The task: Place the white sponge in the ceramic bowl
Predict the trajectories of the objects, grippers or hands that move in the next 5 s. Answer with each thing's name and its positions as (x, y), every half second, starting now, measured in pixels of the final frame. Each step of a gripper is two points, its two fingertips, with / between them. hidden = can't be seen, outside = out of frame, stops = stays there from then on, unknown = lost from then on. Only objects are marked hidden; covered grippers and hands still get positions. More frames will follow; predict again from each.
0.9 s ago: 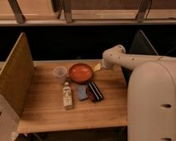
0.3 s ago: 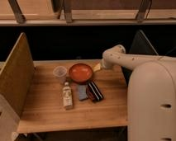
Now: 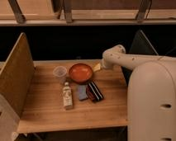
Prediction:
robot's right gripper: (95, 71)/(110, 69) (95, 71)/(110, 69) (95, 71)/(110, 69) (92, 69)/(108, 67) (87, 74)/(102, 72) (87, 75)/(103, 71) (86, 76)/(102, 72) (79, 83)/(94, 78) (77, 85)/(92, 80) (72, 90)/(87, 84) (71, 90)/(85, 85)

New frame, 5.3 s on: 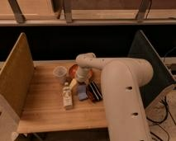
pale blue-grey sponge: (83, 92) (83, 92) (83, 92) (82, 93) (81, 93) (78, 91) (76, 84) (83, 73) (85, 64) stops
robot's right gripper: (71, 90)/(84, 85) (72, 90)/(85, 86) (77, 89)/(87, 86) (76, 89)/(86, 86) (78, 89)/(82, 87) (79, 85)/(80, 85) (78, 76)/(79, 75) (86, 65)/(87, 64) (85, 57)/(86, 57) (82, 58)/(88, 54) (79, 60)/(92, 52)

